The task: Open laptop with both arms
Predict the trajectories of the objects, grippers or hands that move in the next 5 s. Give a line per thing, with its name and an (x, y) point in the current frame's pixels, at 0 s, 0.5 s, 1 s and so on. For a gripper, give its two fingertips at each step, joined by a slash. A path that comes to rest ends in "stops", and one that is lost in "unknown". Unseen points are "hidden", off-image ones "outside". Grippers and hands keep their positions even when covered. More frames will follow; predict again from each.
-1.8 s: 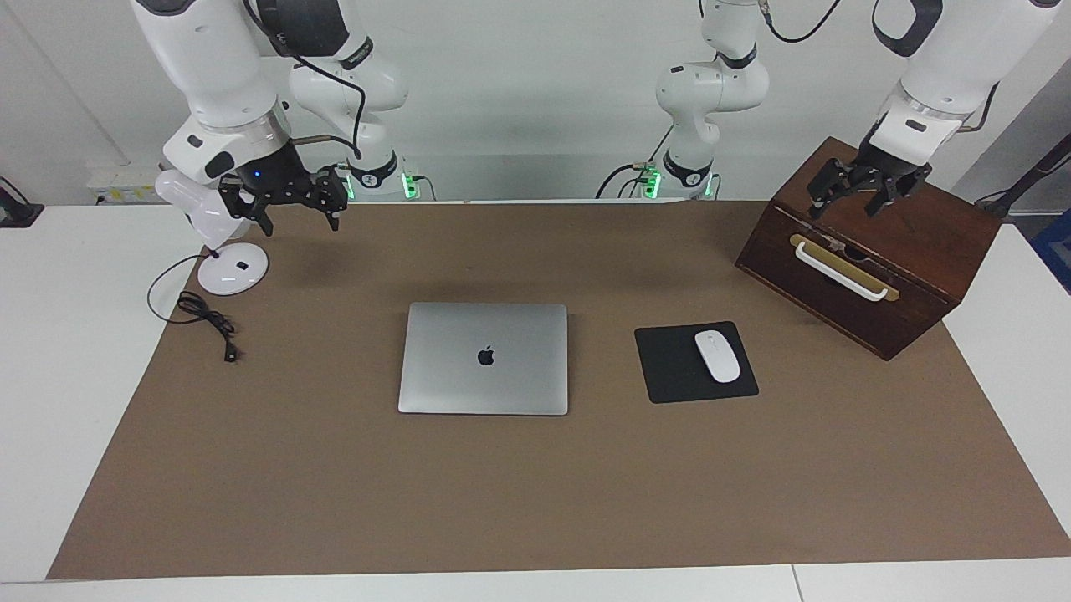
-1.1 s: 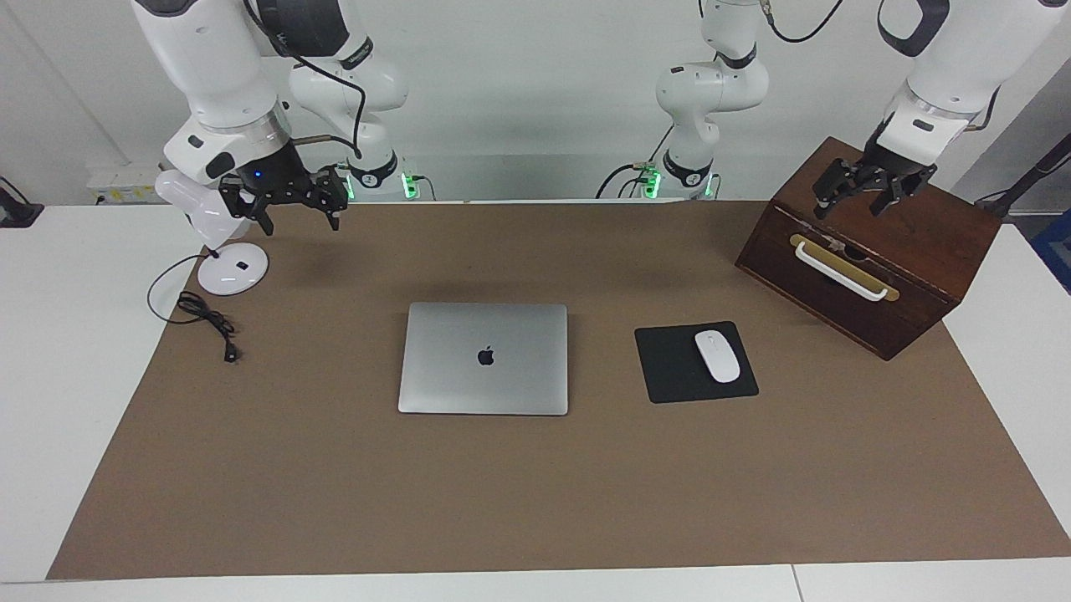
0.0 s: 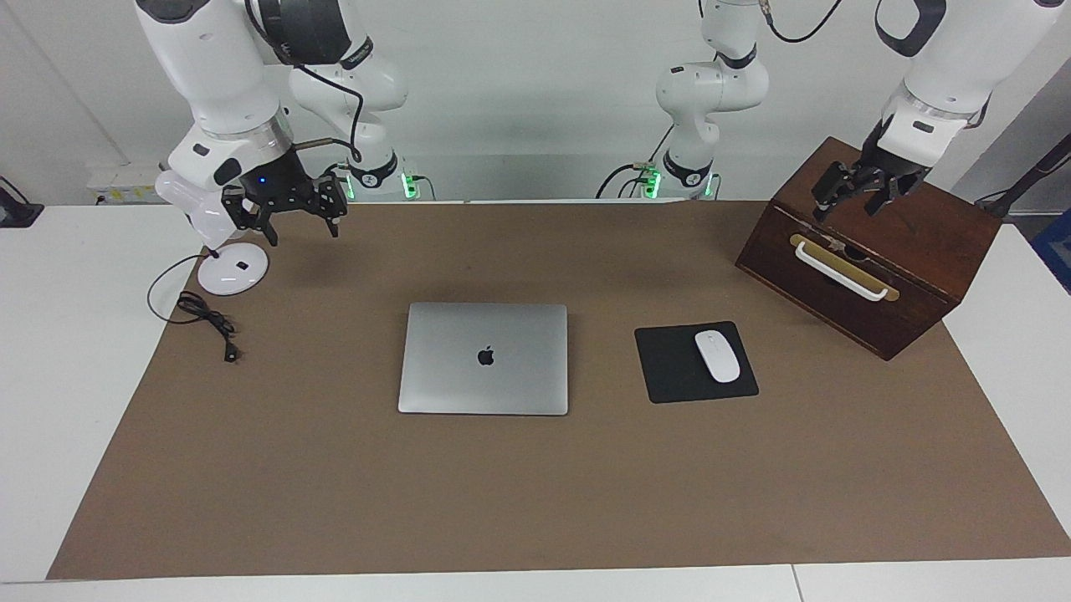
robot's left gripper: (821, 216)/(869, 210) (838, 219)/(845, 218) (828, 241)/(829, 241) (765, 269)/(765, 269) (705, 265)/(705, 265) (660, 265)/(660, 265) (610, 276)/(610, 276) (583, 290)/(584, 290) (573, 297)/(573, 297) (565, 308)/(566, 308) (562, 317)/(563, 317)
robot's right gripper: (276, 241)/(333, 233) (315, 235)/(355, 230) (353, 222)/(375, 222) (375, 222)/(396, 223) (398, 227)/(413, 228) (439, 245)/(451, 248) (446, 267)/(463, 273) (466, 291)/(479, 301) (470, 299)/(480, 312) (474, 304)/(482, 319) (477, 306)/(486, 321)

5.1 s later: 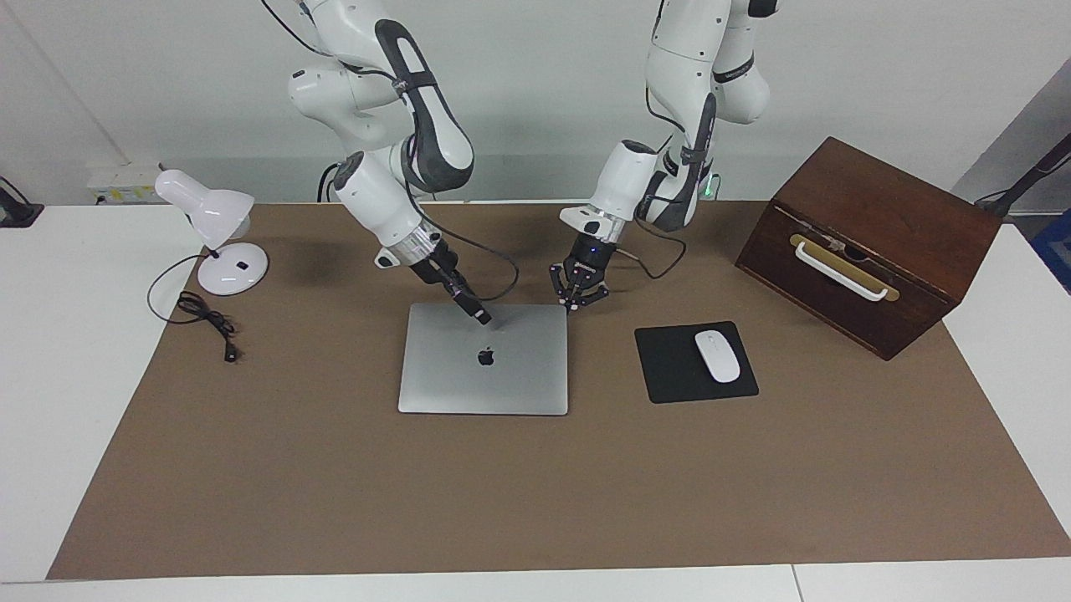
robot's right gripper: (477, 306)/(486, 321) (483, 301)/(495, 317) (488, 297)/(499, 313) (493, 293)/(504, 309) (486, 296)/(497, 312) (481, 299)/(492, 315) (471, 306)/(484, 321) (478, 311)/(492, 325) (482, 318)/(496, 330) (474, 330)/(489, 339) (457, 352)/(473, 358)

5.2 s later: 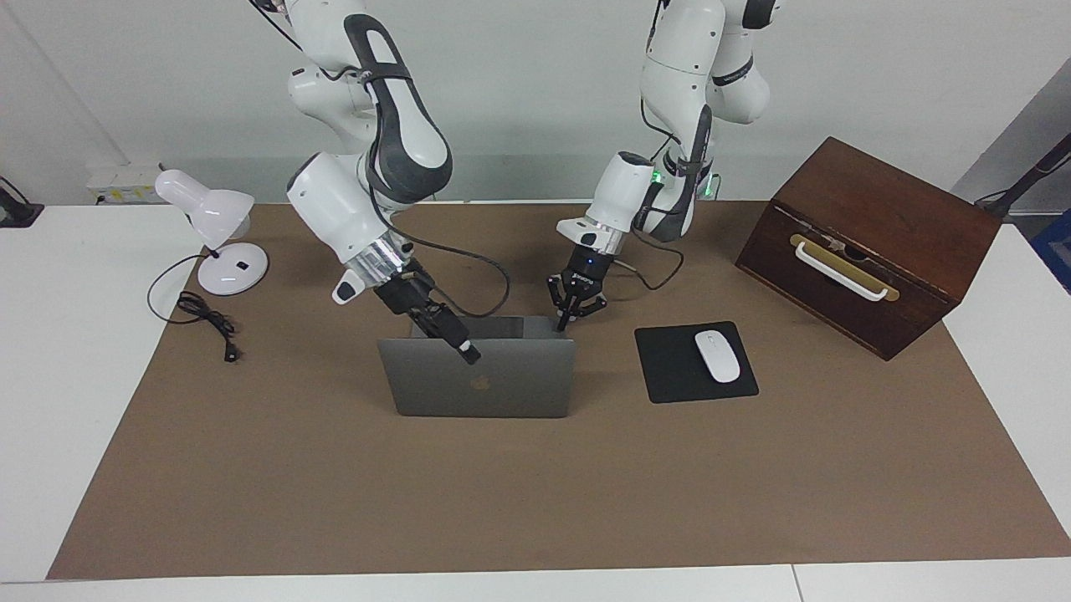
robot's left gripper: (560, 330)/(560, 330) (560, 330)/(560, 330) (560, 330)/(560, 330) (560, 330)/(560, 330) (560, 330)/(560, 330) (560, 336)/(560, 336) (576, 327)/(576, 327) (602, 308)/(605, 309) (623, 279)/(665, 289) (669, 246)/(719, 257) (723, 230)/(773, 235)
robot's right gripper: (457, 355)/(473, 360) (452, 363)/(469, 368) (450, 369)/(467, 374) (449, 370)/(466, 375) (453, 365)/(474, 369) (457, 337)/(484, 339) (425, 301)/(466, 299) (374, 279)/(422, 282) (324, 272)/(376, 271) (295, 272)/(352, 270) (283, 252)/(342, 251)

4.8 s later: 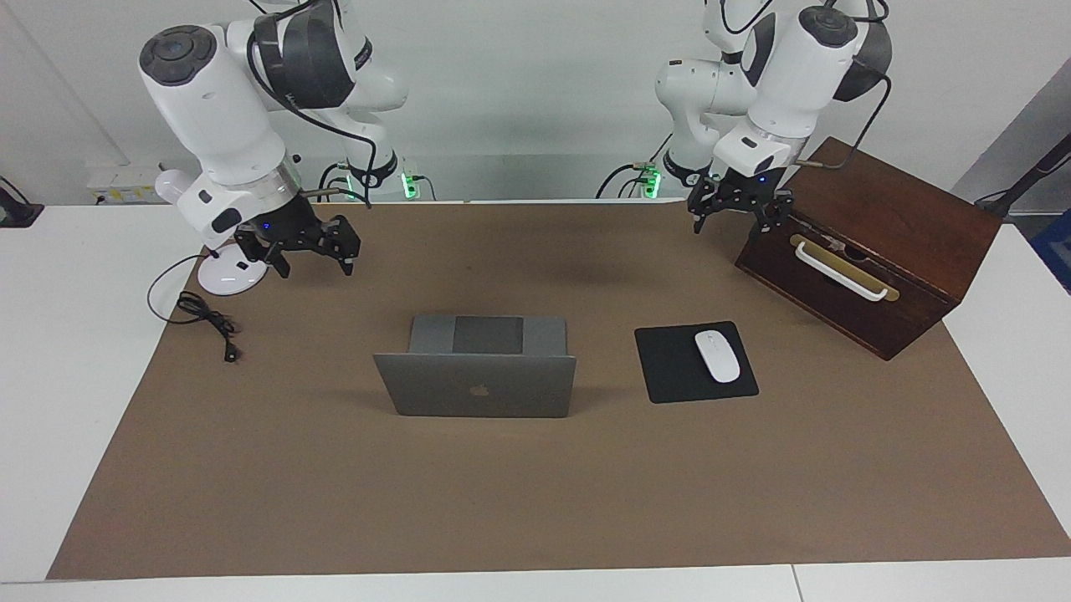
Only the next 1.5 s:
robot's left gripper: (700, 231)/(751, 238) (767, 229)/(816, 229) (804, 203)/(858, 202) (817, 219)/(870, 216)
robot's right gripper: (289, 272)/(346, 270) (271, 239)/(330, 238) stops

